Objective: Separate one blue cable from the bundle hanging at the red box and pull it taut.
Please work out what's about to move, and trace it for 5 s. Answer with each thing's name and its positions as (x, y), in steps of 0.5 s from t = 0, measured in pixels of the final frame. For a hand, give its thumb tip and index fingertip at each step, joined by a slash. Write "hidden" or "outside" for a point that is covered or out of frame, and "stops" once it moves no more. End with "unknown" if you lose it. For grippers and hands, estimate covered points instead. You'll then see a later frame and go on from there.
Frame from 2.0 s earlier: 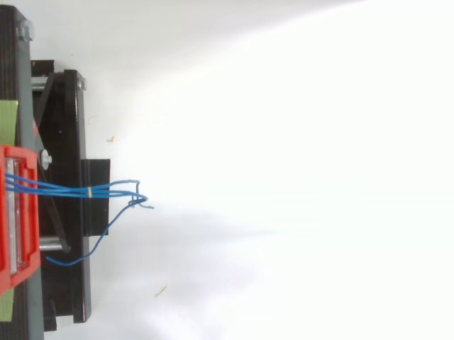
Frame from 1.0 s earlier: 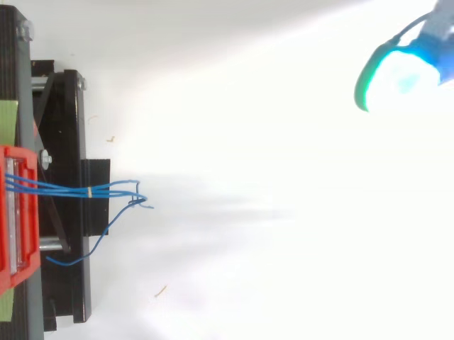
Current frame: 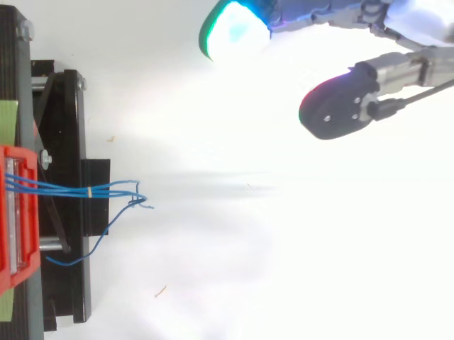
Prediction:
five-fingered robot hand: (299, 120)/(219, 63) (228, 143)/(167, 90) (183, 159)/(132, 114) (164, 170)/(112, 130) (143, 183)/(92, 148) (138, 197)/(85, 179) (145, 216)/(85, 199) (146, 221)/(83, 208) (139, 219)/(76, 202) (132, 216)/(68, 193) (128, 220)/(68, 194)

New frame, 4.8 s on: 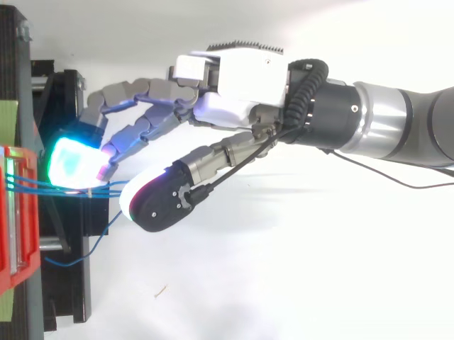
blue cable: (87, 188) (87, 189) (87, 190) (87, 189) (87, 188) (88, 191) (90, 198) (92, 205) (95, 211) stops
bundle of blue cables: (92, 200) (92, 201) (92, 202) (92, 201) (93, 198) (94, 202) (94, 208) (95, 215) (97, 220) stops
five-fingered robot hand: (127, 215)/(63, 188) (131, 229)/(75, 204) (134, 243)/(86, 221) (134, 234)/(94, 216) (133, 221)/(95, 205) (132, 222)/(96, 208) (132, 228)/(99, 215) (129, 233)/(103, 221) (138, 250)/(113, 229) (137, 248)/(122, 229) (141, 255)/(124, 231)

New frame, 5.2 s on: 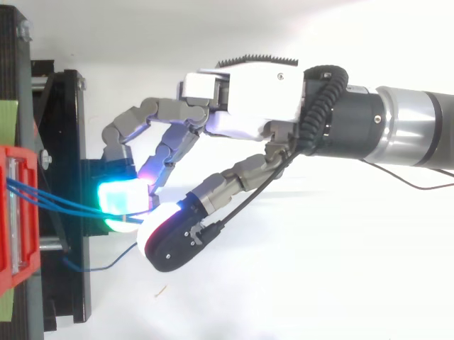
blue cable: (99, 211) (100, 212) (101, 214) (102, 216) (103, 218) (105, 222) (107, 228) (109, 234) stops
bundle of blue cables: (97, 221) (97, 221) (98, 222) (98, 224) (97, 225) (97, 228) (98, 232) (96, 235) stops
five-fingered robot hand: (143, 258)/(125, 231) (146, 259)/(128, 232) (140, 251)/(128, 233) (138, 248)/(128, 235) (140, 249)/(130, 236) (143, 256)/(133, 238) (146, 266)/(136, 241) (150, 272)/(140, 244) (146, 269)/(142, 247) (144, 267)/(141, 247) (141, 262)/(141, 247)

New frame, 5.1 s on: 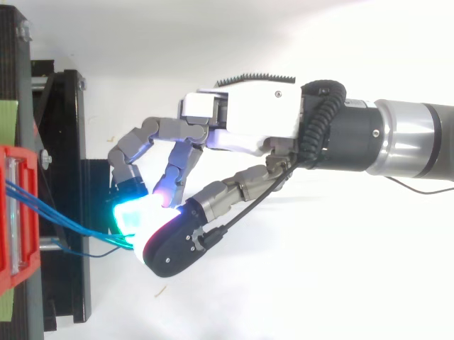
blue cable: (112, 236) (113, 236) (113, 234) (124, 225) (135, 216) (145, 206) (151, 204) stops
bundle of blue cables: (94, 237) (94, 237) (94, 236) (92, 229) (91, 222) (89, 215) stops
five-fingered robot hand: (140, 261)/(141, 247) (137, 261)/(141, 249) (138, 260)/(142, 247) (156, 252)/(159, 240) (175, 243)/(176, 233) (195, 234)/(194, 226) (194, 230)/(194, 221) stops

